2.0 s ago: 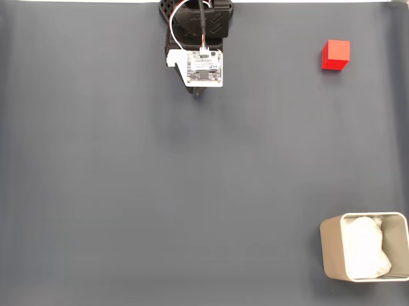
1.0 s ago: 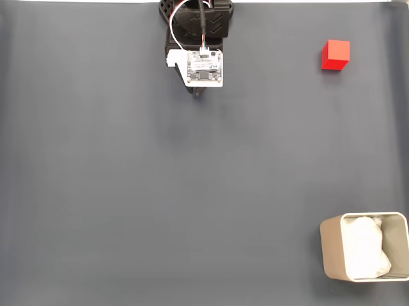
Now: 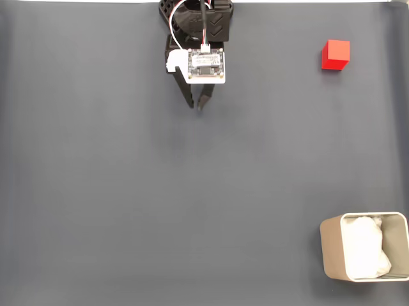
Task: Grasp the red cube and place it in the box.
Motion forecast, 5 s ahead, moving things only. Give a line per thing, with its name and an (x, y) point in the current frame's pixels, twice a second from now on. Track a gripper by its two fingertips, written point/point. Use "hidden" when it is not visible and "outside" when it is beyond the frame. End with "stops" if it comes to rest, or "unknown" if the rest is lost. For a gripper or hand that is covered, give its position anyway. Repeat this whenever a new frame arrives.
black gripper: (192, 108)/(199, 110) (193, 124)/(202, 126) (195, 130)/(203, 130) (203, 137)/(212, 137) (233, 133)/(242, 132) (297, 97)/(304, 92) (333, 52)/(338, 46) (344, 29)/(349, 22) (344, 14)/(348, 6) (338, 9)/(341, 1) (337, 15)/(340, 0)

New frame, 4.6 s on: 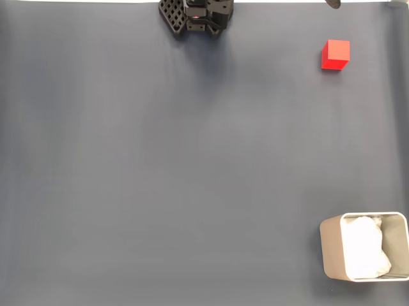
black gripper: (337, 8)/(339, 0) (338, 17)/(340, 0) (338, 25)/(340, 0) (338, 36)/(340, 2) (337, 50)/(339, 8) (340, 57)/(342, 16) (342, 62)/(342, 22) (341, 66)/(342, 27) (339, 69)/(340, 31) (337, 71)/(339, 33) (336, 70)/(339, 34)

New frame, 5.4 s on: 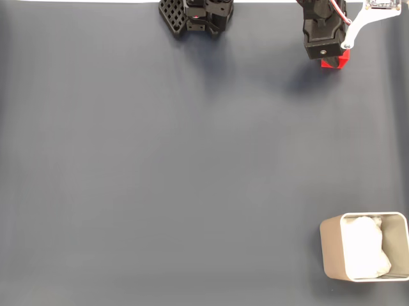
red cube: (336, 54) (336, 53) (336, 52) (336, 52) (335, 52) (334, 52) (346, 54) (365, 85) (373, 129) (383, 171) (388, 204)
black gripper: (336, 67)/(339, 37) (337, 66)/(339, 41) (336, 66)/(339, 42) (335, 66)/(339, 42) (333, 66)/(338, 42) (332, 66)/(337, 42) (342, 68)/(349, 43) (358, 100)/(373, 75) (361, 144)/(382, 119) (368, 186)/(394, 159) (374, 219)/(402, 193)

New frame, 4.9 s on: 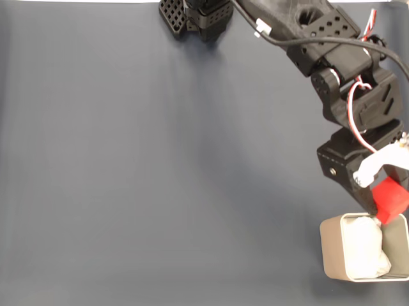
red cube: (389, 200) (385, 222) (385, 237) (385, 244) (380, 247) (377, 248) (369, 243) (351, 240) stops
black gripper: (375, 215)/(403, 189) (370, 236)/(399, 210) (369, 251)/(398, 226) (369, 258)/(398, 232) (365, 260)/(392, 235) (361, 261)/(388, 237) (361, 262)/(394, 233) (361, 262)/(398, 230) (359, 263)/(396, 232) (359, 263)/(396, 233) (357, 266)/(388, 242)

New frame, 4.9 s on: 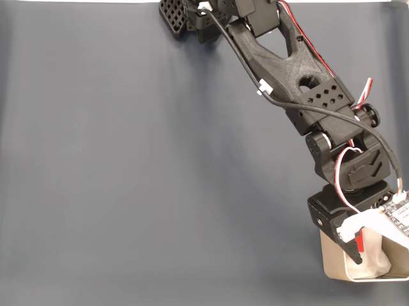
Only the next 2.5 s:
black gripper: (360, 264)/(394, 235) (348, 274)/(360, 270) (215, 213)/(226, 212) (204, 159)/(214, 160) (196, 112)/(203, 115) (192, 94)/(199, 96)

